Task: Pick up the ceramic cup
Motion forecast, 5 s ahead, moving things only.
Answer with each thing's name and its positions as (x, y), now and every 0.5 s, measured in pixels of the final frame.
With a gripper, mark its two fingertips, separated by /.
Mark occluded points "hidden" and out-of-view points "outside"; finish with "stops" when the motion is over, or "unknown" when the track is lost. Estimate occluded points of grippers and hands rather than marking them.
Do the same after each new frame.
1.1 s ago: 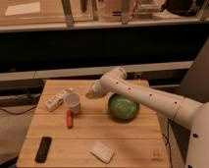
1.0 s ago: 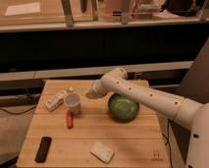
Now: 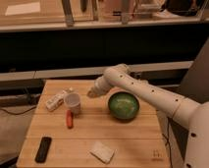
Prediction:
robot's right gripper: (90, 98)/(88, 97) (91, 100)/(86, 96) (96, 102)/(81, 92) (97, 102)/(79, 91) (96, 103)/(78, 92) (92, 103)/(74, 95) (91, 104)/(71, 97) (91, 105)/(71, 99) (91, 106)/(70, 102) (90, 107)/(69, 103) (90, 107)/(69, 104)

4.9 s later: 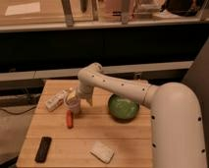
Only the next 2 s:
translucent plastic cup: (73, 103) (73, 103) (72, 103) (72, 103) (72, 99)
robot's right gripper: (90, 107)/(69, 104) (86, 107)/(73, 105) (81, 106)/(79, 105) (80, 106)/(79, 105) (80, 103)/(79, 102)

